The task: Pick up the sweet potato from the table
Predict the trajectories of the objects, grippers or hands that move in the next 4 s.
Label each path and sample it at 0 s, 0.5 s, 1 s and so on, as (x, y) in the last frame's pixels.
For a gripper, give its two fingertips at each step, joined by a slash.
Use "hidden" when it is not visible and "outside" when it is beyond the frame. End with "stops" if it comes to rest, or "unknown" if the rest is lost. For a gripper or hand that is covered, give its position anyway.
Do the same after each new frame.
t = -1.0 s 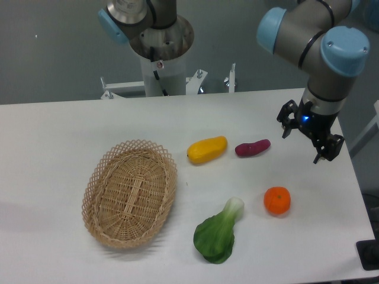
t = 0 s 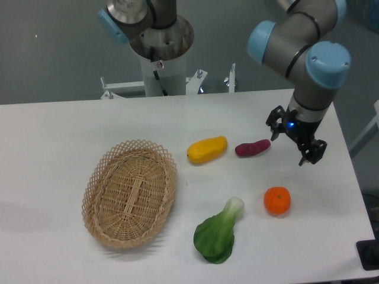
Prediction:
purple sweet potato: (253, 148) (253, 148) (253, 148) (253, 149) (252, 150) (258, 153) (270, 156) (266, 171) (263, 174)
gripper: (301, 161)/(275, 138) (286, 164)/(267, 141) (273, 159)/(258, 136) (267, 159)/(253, 136) (262, 155)/(253, 141) (262, 151)/(260, 148) (282, 153)/(279, 150) (273, 173)/(270, 171) (272, 174)/(268, 172)

